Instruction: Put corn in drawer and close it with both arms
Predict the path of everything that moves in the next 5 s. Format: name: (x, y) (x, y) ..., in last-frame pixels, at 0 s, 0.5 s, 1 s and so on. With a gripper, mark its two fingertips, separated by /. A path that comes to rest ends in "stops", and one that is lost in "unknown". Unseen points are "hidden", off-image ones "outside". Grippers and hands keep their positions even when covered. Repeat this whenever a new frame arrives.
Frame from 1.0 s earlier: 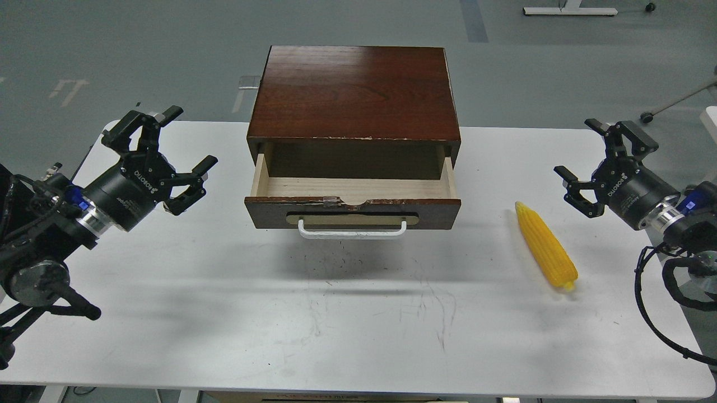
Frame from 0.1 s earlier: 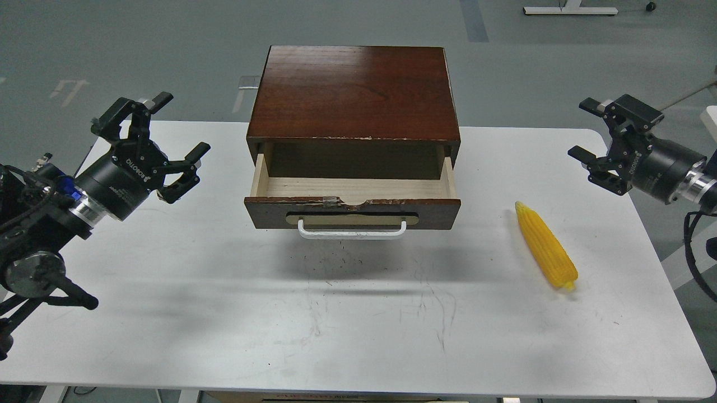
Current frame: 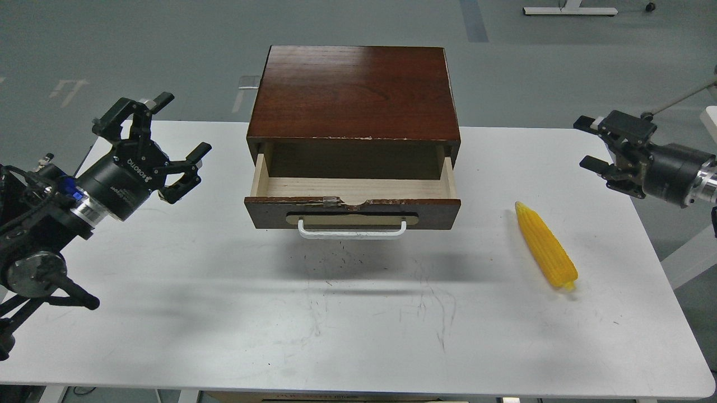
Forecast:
yellow corn cob: (547, 246) (547, 246) (547, 241) (544, 150) (501, 103) (419, 129) (353, 154) (361, 175) (367, 191) stops
robot's left gripper: (168, 94)/(205, 139) (174, 96)/(210, 141) (174, 96)/(211, 141) (174, 95)/(210, 141) (174, 95)/(211, 140) (170, 94)/(207, 140) (170, 94)/(207, 140) (172, 94)/(208, 140) (173, 94)/(209, 140) (175, 96)/(211, 141) (142, 71)/(184, 117)
robot's right gripper: (581, 124)/(585, 160) (566, 229)/(599, 234) (544, 250)/(556, 251) (549, 198)/(553, 198) (483, 82)/(488, 80) (400, 137)/(403, 131) (381, 173)/(387, 144) (377, 181)/(389, 136) (411, 43)/(446, 35) (550, 38)/(537, 83) (559, 98)/(536, 139)

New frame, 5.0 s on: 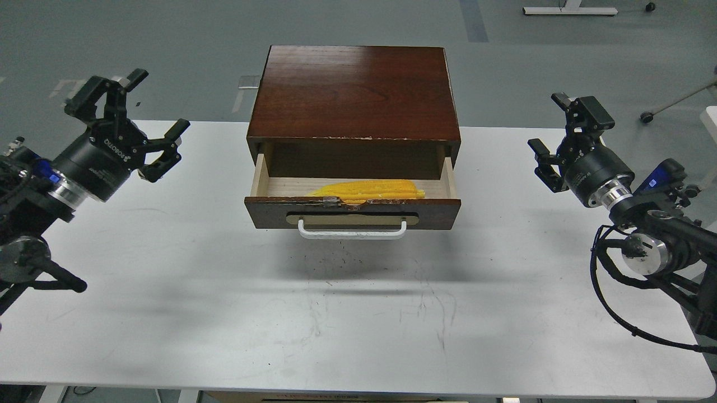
yellow corn cob: (367, 191) (367, 191) (367, 191) (367, 191) (367, 191) (364, 183) (363, 176) (362, 168) hidden hidden hidden
wooden drawer with white handle: (352, 198) (352, 198) (352, 198) (352, 198) (352, 198) (351, 190) (351, 181) (352, 173) (351, 165) (352, 157) (352, 152)
robot's left gripper: (144, 74)/(185, 120) (311, 95)/(307, 110) (394, 271)/(394, 271) (367, 262)/(367, 262) (349, 251)/(349, 251) (341, 234)/(341, 234) (335, 223)/(335, 223) (335, 210)/(335, 210) (331, 196)/(331, 196) (327, 187)/(327, 187) (323, 182)/(323, 182)
robot's right gripper: (559, 97)/(536, 139) (558, 105)/(535, 146) (558, 111)/(536, 152) (558, 118)/(536, 159) (558, 120)/(536, 160) (558, 120)/(537, 161) (558, 121)/(537, 162) (559, 124)/(538, 164) (562, 128)/(540, 168) stops

